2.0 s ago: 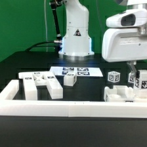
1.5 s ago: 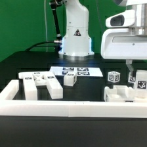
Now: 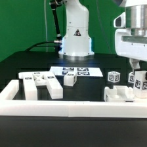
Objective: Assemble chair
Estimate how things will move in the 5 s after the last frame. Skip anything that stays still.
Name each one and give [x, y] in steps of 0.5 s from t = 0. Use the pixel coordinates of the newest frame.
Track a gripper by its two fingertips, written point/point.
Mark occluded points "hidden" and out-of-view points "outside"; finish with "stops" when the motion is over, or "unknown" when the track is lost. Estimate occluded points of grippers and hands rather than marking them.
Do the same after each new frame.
gripper: [139, 76]/outside [134, 75]/outside [131, 78]/outside [132, 79]/outside [137, 78]/outside [137, 78]/outside [137, 78]/outside [140, 77]/outside [141, 77]/outside [139, 77]/outside [133, 78]/outside

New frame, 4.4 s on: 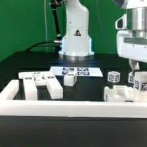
gripper: [141, 77]/outside [133, 78]/outside [131, 78]/outside [131, 78]/outside [134, 78]/outside [136, 78]/outside [137, 77]/outside [139, 77]/[146, 79] [140, 77]/[146, 79] [135, 76]/outside [131, 78]/outside

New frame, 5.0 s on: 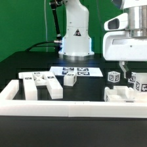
gripper: [131, 78]/outside [130, 79]/outside [129, 79]/outside [136, 79]/outside [136, 79]/outside [137, 78]/outside [139, 78]/[146, 80] [138, 77]/outside [133, 79]/outside [130, 80]/outside [127, 80]/outside

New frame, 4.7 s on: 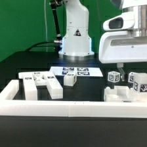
white chair leg: [141, 87] [140, 87] [139, 88] [133, 87] [126, 87] stops
white chair seat: [126, 96] [125, 96] [124, 96] [119, 96] [114, 96] stops
gripper: [129, 80]/outside [131, 80]/outside [134, 80]/[146, 79] [130, 79]/[142, 80] [122, 78]/[133, 80] [111, 65]/[137, 66] [110, 65]/[135, 66] [91, 61]/[117, 61] [86, 62]/[112, 62] [73, 66]/[96, 67] [69, 66]/[91, 67]

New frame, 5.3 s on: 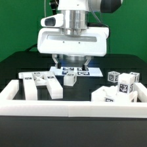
gripper: [60, 68]/[81, 70] [59, 68]/[80, 69] [60, 69]/[80, 69] [59, 71]/[79, 71] [59, 72]/[79, 72] [58, 73]/[78, 73] [58, 75]/[78, 76] [60, 75]/[79, 76] [63, 77]/[83, 78] [64, 78]/[77, 79] [66, 78]/[75, 79]

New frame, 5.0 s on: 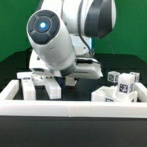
white chair leg: [71, 79] [74, 69] [75, 64] [78, 60] [77, 62] [80, 63] [86, 62] [90, 63] [92, 64] [95, 66] [98, 69]
gripper: [66, 78]/[75, 79] [70, 70]/[79, 70] [70, 63]/[80, 63] [72, 59]/[82, 59] [72, 56]/[83, 55] [72, 53]/[83, 53] [77, 53]/[88, 53] [82, 52]/[94, 52] [87, 51]/[100, 51] [92, 54]/[104, 55] [95, 58]/[107, 58]

